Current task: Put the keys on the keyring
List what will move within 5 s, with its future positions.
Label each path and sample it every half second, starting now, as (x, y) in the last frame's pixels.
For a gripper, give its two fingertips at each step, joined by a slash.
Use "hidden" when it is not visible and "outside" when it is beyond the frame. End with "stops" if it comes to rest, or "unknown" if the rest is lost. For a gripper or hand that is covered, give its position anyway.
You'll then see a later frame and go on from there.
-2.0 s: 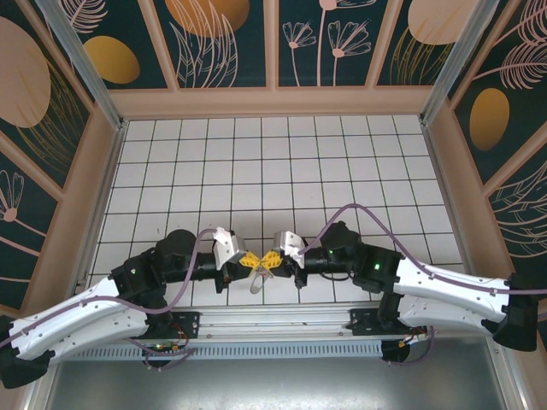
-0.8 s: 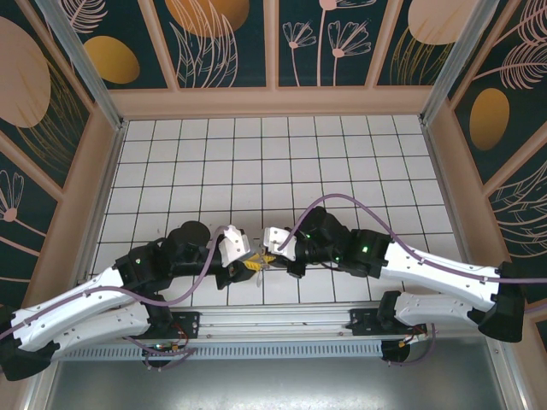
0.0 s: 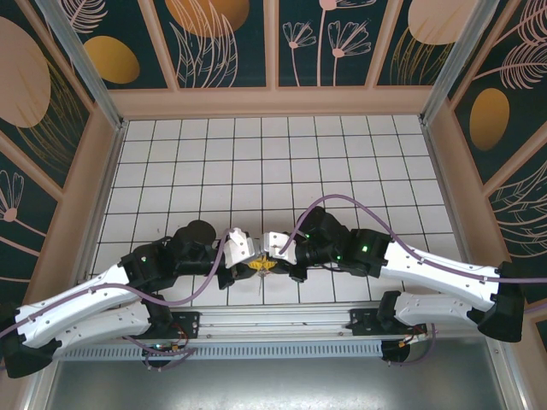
metal keyring holder with rings: (261, 280) (259, 280) (260, 284) (256, 281) (255, 279) (264, 280) (261, 278) (258, 276) (255, 275) (252, 275) (250, 275)
key with red tag: (265, 270) (263, 267) (263, 268) (262, 266) (262, 261) (265, 265) (264, 263) (263, 261) (262, 260) stops
robot's left gripper: (261, 261)/(262, 265) (260, 261)/(260, 262) (261, 263)/(261, 263) (260, 261)/(261, 262) (260, 256)/(260, 259) (262, 258)/(262, 259) (260, 261)/(260, 262) (259, 261)/(259, 262) (261, 254)/(261, 256) (257, 253)/(257, 254) (254, 254)/(254, 255)
robot's right gripper: (265, 264)/(265, 264) (264, 264)/(264, 262) (262, 267)/(262, 261) (262, 263)/(262, 262) (260, 259)/(260, 258) (263, 260)/(263, 260) (261, 265)/(261, 262) (260, 262)/(260, 262) (261, 256)/(261, 256) (259, 257)/(259, 251) (255, 256)/(255, 256)

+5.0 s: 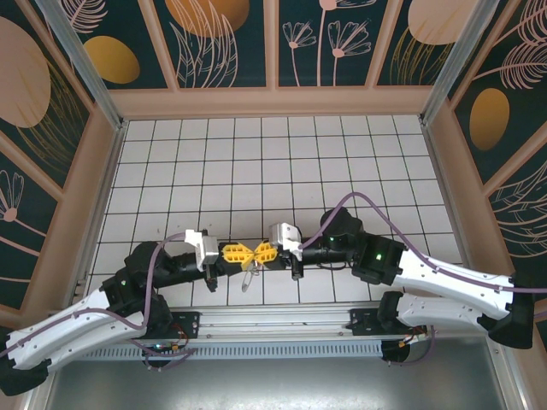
metal keyring holder with rings: (250, 275) (254, 266) (252, 268) (251, 268) (255, 265) (259, 263) (254, 269) (252, 273) (257, 268) stops
robot's left gripper: (254, 254)/(254, 255) (257, 244)/(257, 247) (259, 247)/(259, 248) (254, 249)/(254, 250) (254, 242)/(255, 245) (258, 242)/(258, 243) (253, 247)/(253, 247) (252, 249)/(253, 250) (256, 248)/(257, 249) (262, 243)/(264, 246) (256, 245)/(256, 246)
robot's right gripper: (255, 256)/(255, 256) (256, 247)/(256, 247) (260, 249)/(260, 249) (255, 253)/(255, 250) (254, 245)/(254, 245) (260, 244)/(260, 244) (257, 253)/(258, 245) (255, 253)/(255, 253) (258, 251)/(258, 251) (263, 247)/(263, 247) (261, 251)/(261, 244)

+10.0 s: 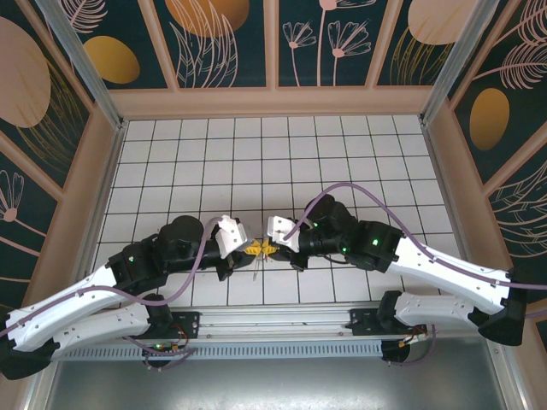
metal keyring holder with rings: (256, 266) (256, 268) (255, 270) (255, 272) (255, 272) (254, 273) (252, 276) (251, 278) (250, 278) (249, 275) (253, 272)
key with red tag: (264, 255) (263, 255) (262, 256) (261, 257) (261, 258) (260, 258) (261, 263) (261, 265) (261, 265) (261, 262) (260, 260)
robot's left gripper: (260, 246)/(261, 249) (260, 250)/(260, 251) (256, 251)/(256, 252) (256, 250)/(256, 251) (254, 249)/(254, 250) (252, 248)/(252, 249) (257, 255)/(257, 256) (257, 258)/(257, 259) (257, 258)/(257, 259) (258, 254)/(258, 256) (257, 250)/(258, 255)
robot's right gripper: (264, 249)/(264, 249) (264, 252)/(264, 252) (260, 253)/(260, 253) (260, 253)/(260, 252) (261, 257)/(262, 254) (263, 258)/(264, 253) (270, 264)/(270, 249) (263, 265)/(262, 253) (259, 263)/(258, 259) (259, 257)/(259, 257) (258, 253)/(258, 253)

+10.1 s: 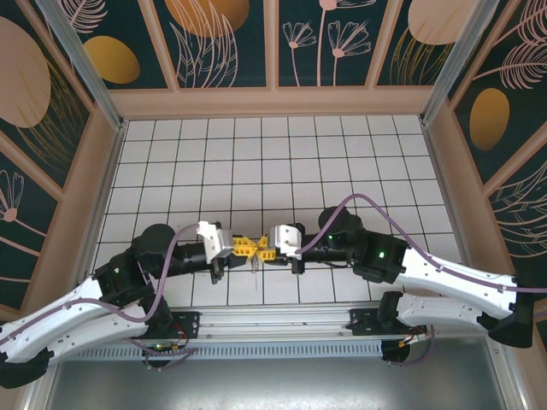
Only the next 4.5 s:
metal keyring holder with rings: (255, 267) (258, 269) (260, 266) (259, 263) (255, 266) (252, 262) (255, 263) (256, 263) (258, 259) (259, 257)
key with red tag: (261, 253) (263, 254) (264, 253) (262, 250) (258, 249) (256, 250) (256, 249) (259, 250) (260, 242) (261, 232)
robot's right gripper: (257, 253)/(257, 248) (259, 250)/(259, 250) (261, 243)/(261, 243) (264, 246)/(264, 245) (261, 249)/(262, 243) (266, 254)/(267, 242) (262, 263)/(264, 243) (256, 260)/(256, 248) (257, 246)/(257, 245) (264, 231)/(264, 231)

